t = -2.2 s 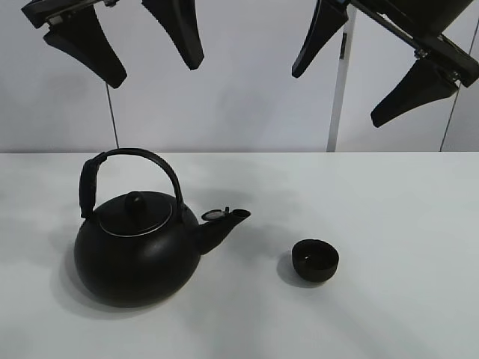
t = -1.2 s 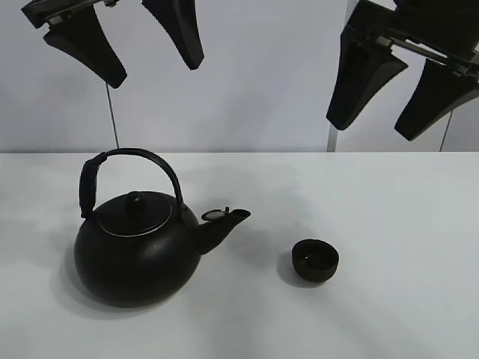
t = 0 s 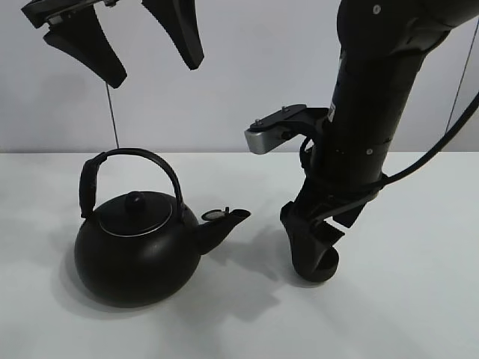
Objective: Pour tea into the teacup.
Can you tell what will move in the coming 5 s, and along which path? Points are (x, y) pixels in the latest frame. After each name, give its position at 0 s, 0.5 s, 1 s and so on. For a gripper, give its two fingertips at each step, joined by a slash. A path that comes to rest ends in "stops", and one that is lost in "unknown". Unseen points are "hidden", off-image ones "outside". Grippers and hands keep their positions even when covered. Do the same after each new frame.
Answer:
small black teacup: (315, 260) (318, 259) (320, 254) (313, 239) (290, 246) (285, 267) stops
right gripper: (308, 275)/(334, 241) (313, 279)/(330, 253) (316, 277)/(327, 258) (308, 262)/(319, 244) (285, 271)/(297, 252) (282, 292)/(294, 272) (280, 295)/(292, 274) (283, 285)/(304, 259) (301, 240)/(343, 223) (330, 154)/(407, 161) (319, 114)/(398, 137)

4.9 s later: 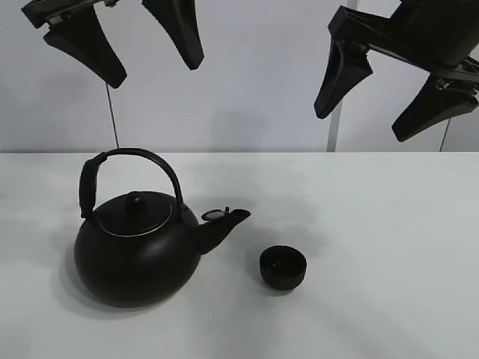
left gripper: (119, 84)/(196, 66) (119, 84)/(196, 66) (119, 84)/(196, 66) (119, 84)/(196, 66) (119, 84)/(196, 66) (74, 53)/(149, 49) (61, 70)/(92, 71) (89, 148)/(77, 145) (106, 182)/(94, 177) (117, 185)/(104, 180) (121, 183)/(108, 179)
right gripper: (320, 114)/(398, 137) (317, 109)/(396, 135) (311, 98)/(391, 133) (310, 93)/(389, 131) (308, 85)/(385, 123) (307, 70)/(381, 109) (306, 61)/(378, 101) stops

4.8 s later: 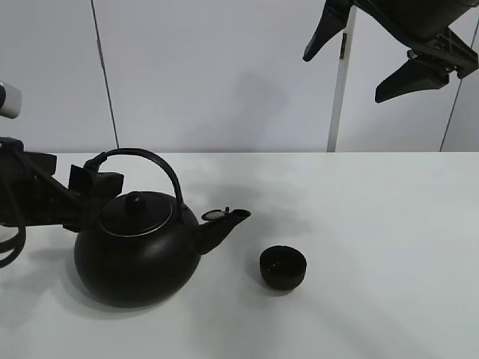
black teapot: (142, 239) (142, 239) (142, 239) (132, 243) (139, 239) (171, 214) (189, 202) (189, 200) stops
left gripper: (121, 184)/(107, 179) (122, 182)/(110, 179) (119, 179)/(109, 177) (107, 177)/(103, 174) (118, 171)/(114, 169) (155, 149)/(150, 146) (179, 139)/(174, 136) (182, 136)/(177, 133) (185, 134)/(181, 131) (187, 132)/(182, 129) (188, 131)/(184, 128)

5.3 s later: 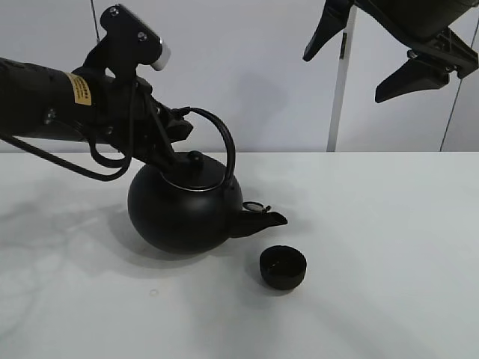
black teapot: (191, 196) (191, 199) (194, 202) (200, 201) (197, 200) (196, 197) (195, 197) (194, 197) (197, 195) (187, 193) (153, 199)
left gripper: (189, 131)/(185, 128) (191, 134)/(186, 131) (195, 137)/(191, 134) (203, 138)/(198, 135) (201, 137)/(197, 134) (202, 135)/(198, 132) (202, 135)/(198, 132) (202, 135)/(198, 132) (201, 132)/(197, 129) (179, 130)/(175, 127) (131, 133)/(126, 131)

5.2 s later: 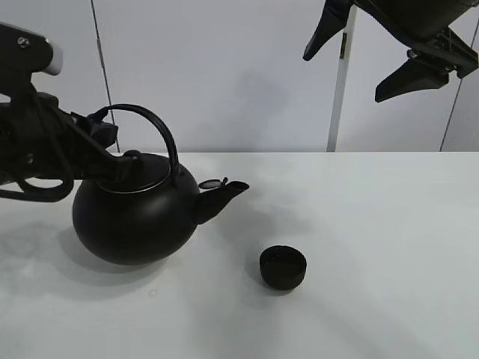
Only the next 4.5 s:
black teapot: (141, 200) (135, 222) (132, 239) (135, 241) stops
left gripper: (116, 135)/(111, 132) (109, 157)/(104, 155) (106, 173)/(101, 171) (115, 168)/(100, 164) (123, 165)/(96, 159) (115, 180)/(92, 174) (115, 155)/(95, 151) (75, 65)/(115, 55) (90, 59)/(172, 37) (127, 108)/(209, 79)

